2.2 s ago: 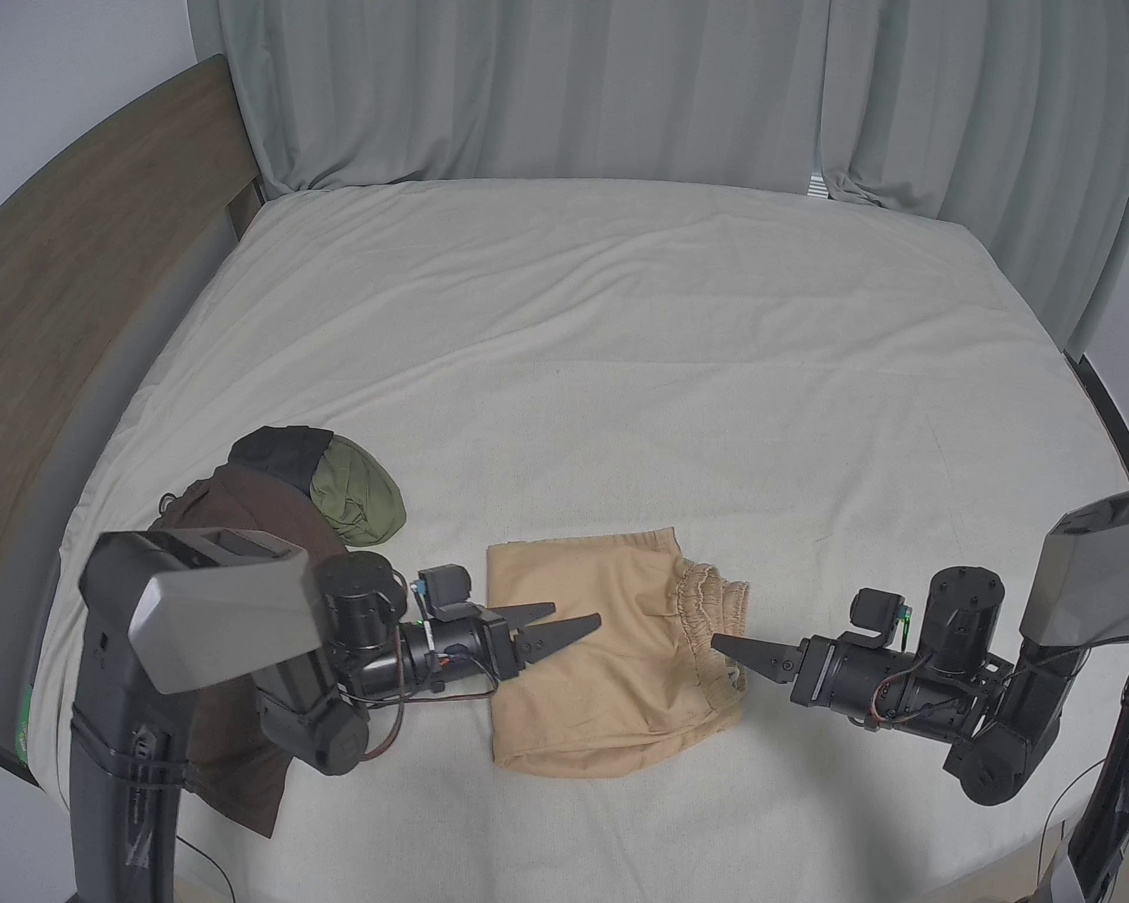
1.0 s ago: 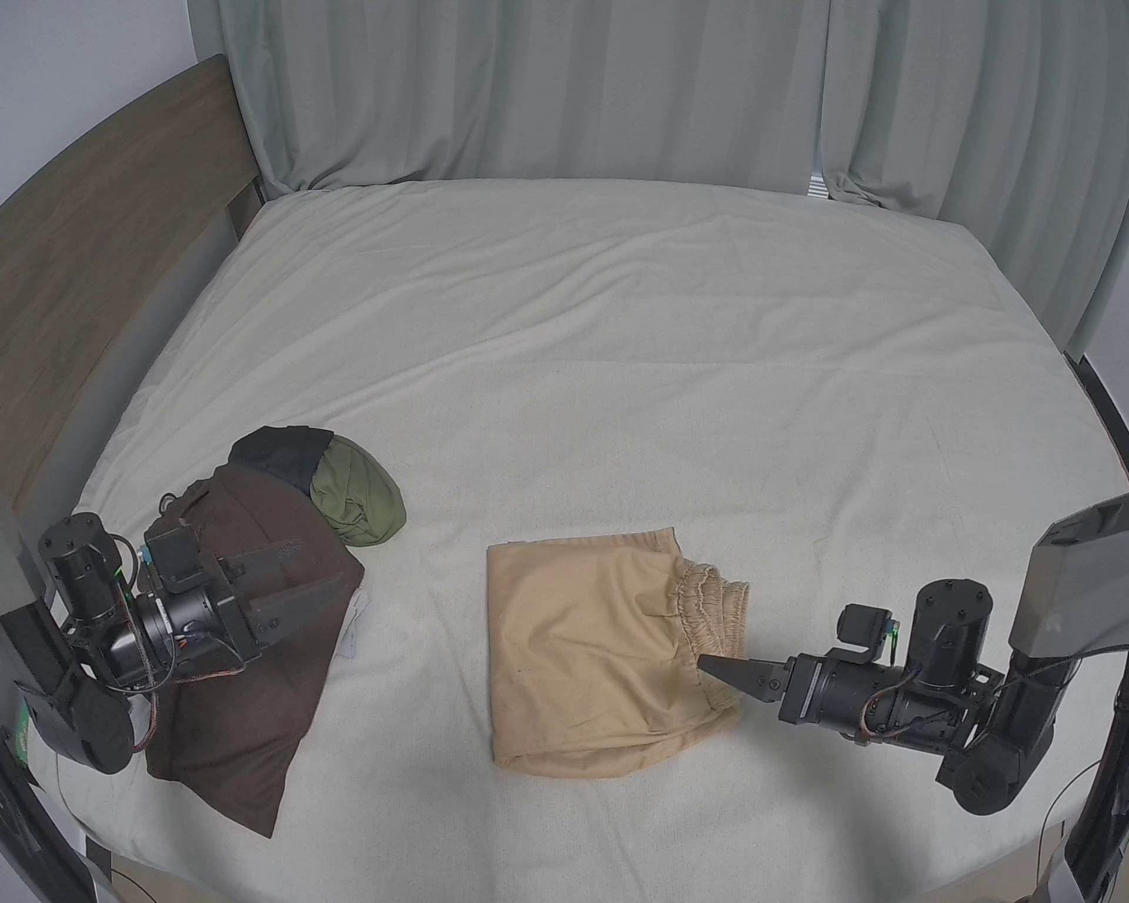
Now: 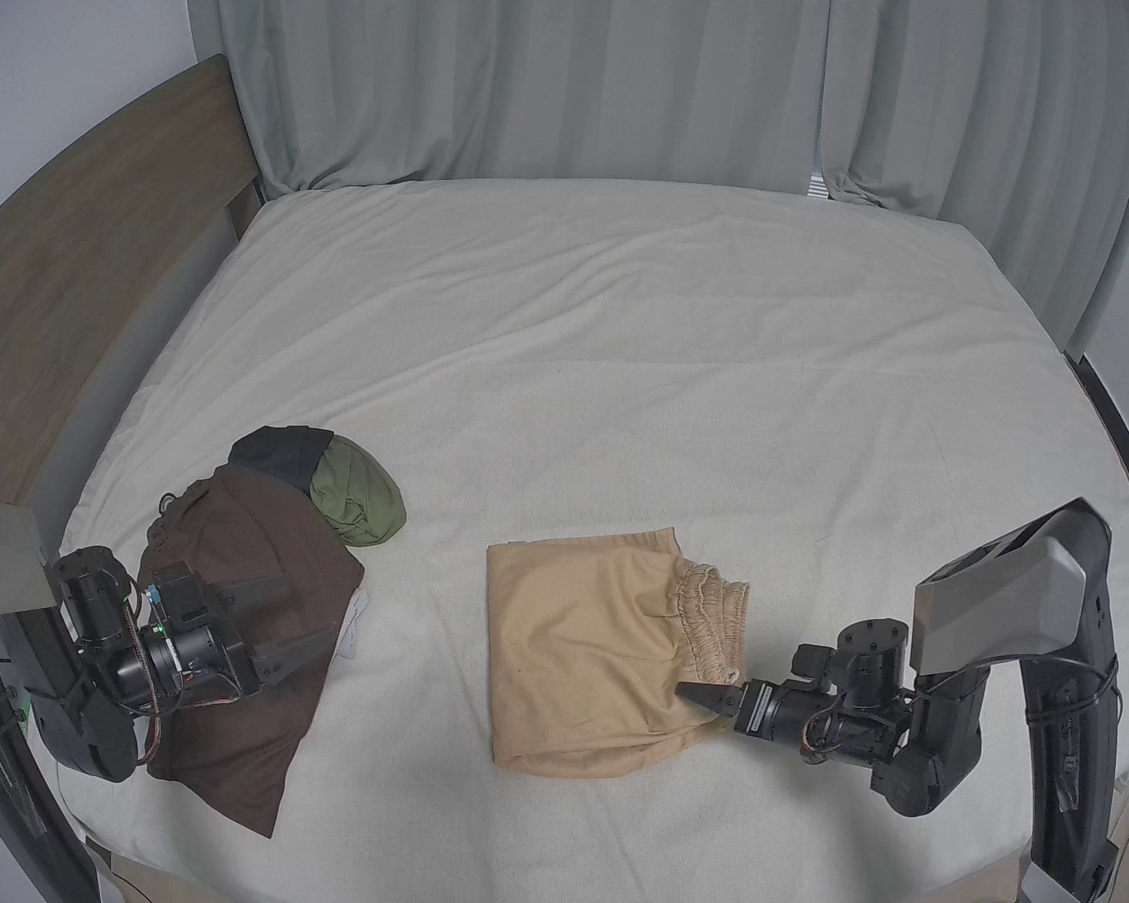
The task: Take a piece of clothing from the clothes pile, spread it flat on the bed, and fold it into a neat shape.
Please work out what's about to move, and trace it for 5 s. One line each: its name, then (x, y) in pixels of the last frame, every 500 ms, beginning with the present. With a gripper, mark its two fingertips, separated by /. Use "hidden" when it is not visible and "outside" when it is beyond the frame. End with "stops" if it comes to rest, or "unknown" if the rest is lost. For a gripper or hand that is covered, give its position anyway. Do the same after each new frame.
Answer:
tan shorts: (610, 653) (609, 653) (608, 651) (606, 648) (604, 646) (605, 610) (608, 524) (612, 439) (610, 434) (612, 411) (616, 430)
robot's right gripper: (684, 683)/(734, 698) (654, 678)/(697, 695) (670, 692)/(679, 695) (662, 680)/(671, 683) (640, 669)/(649, 670) (638, 579)/(646, 580) (652, 448)/(659, 451) (650, 381)/(656, 385) (643, 380)/(649, 384) (638, 355)/(644, 360) (641, 320)/(647, 325)

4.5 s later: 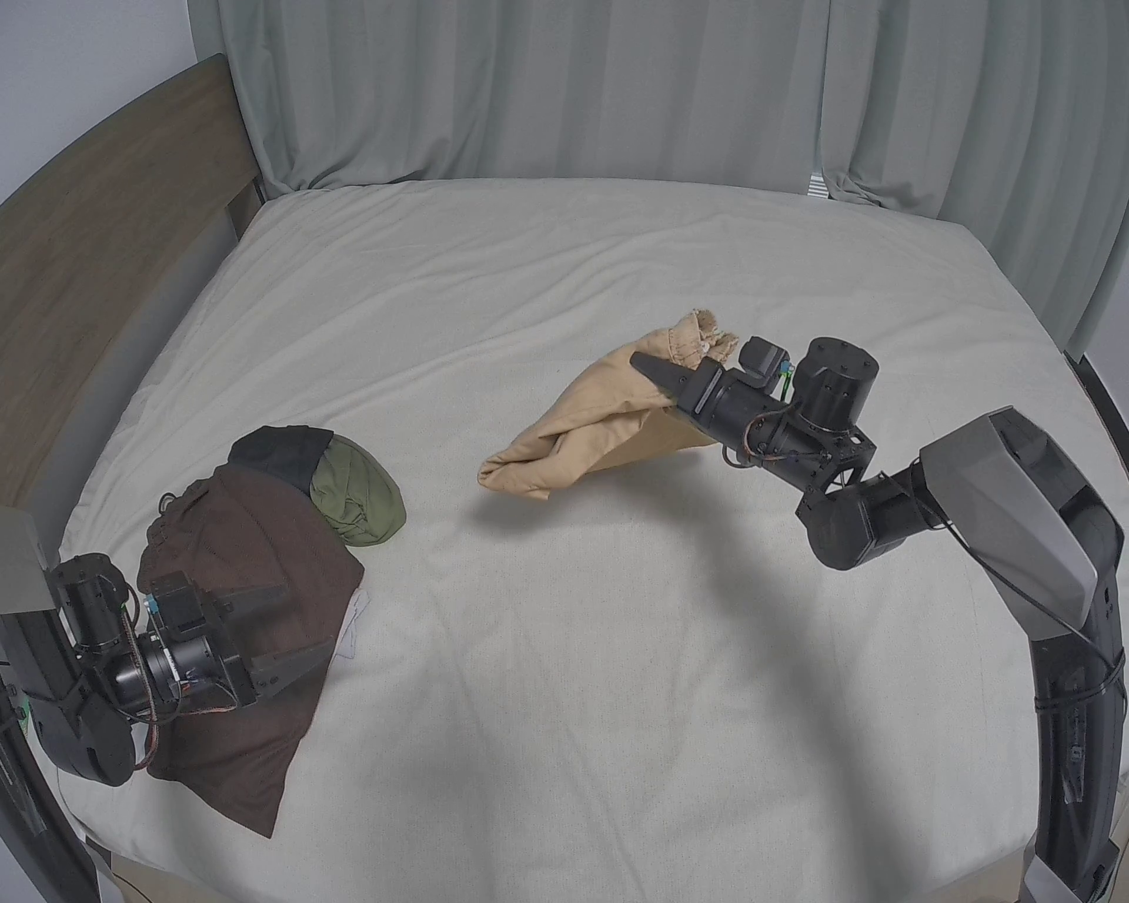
tan shorts: (612, 411) (616, 430) (620, 450) (623, 466) stops
robot's left gripper: (283, 586)/(327, 640) (286, 590)/(329, 644) (287, 593)/(330, 648) (287, 591)/(330, 646) (287, 589)/(330, 645) (290, 590)/(332, 647) (293, 593)/(336, 650) (308, 590)/(348, 645) (401, 596)/(428, 686) (331, 653)/(333, 835) (191, 784)/outside
robot's right gripper: (638, 355)/(644, 360) (641, 320)/(647, 325) (657, 425)/(662, 429) (664, 479)/(684, 492) (652, 531)/(692, 550) (644, 426)/(679, 455) (667, 450)/(701, 473) (679, 438)/(715, 459) (805, 373)/(852, 375) (1047, 399)/(1074, 379) (1082, 698)/(1119, 629)

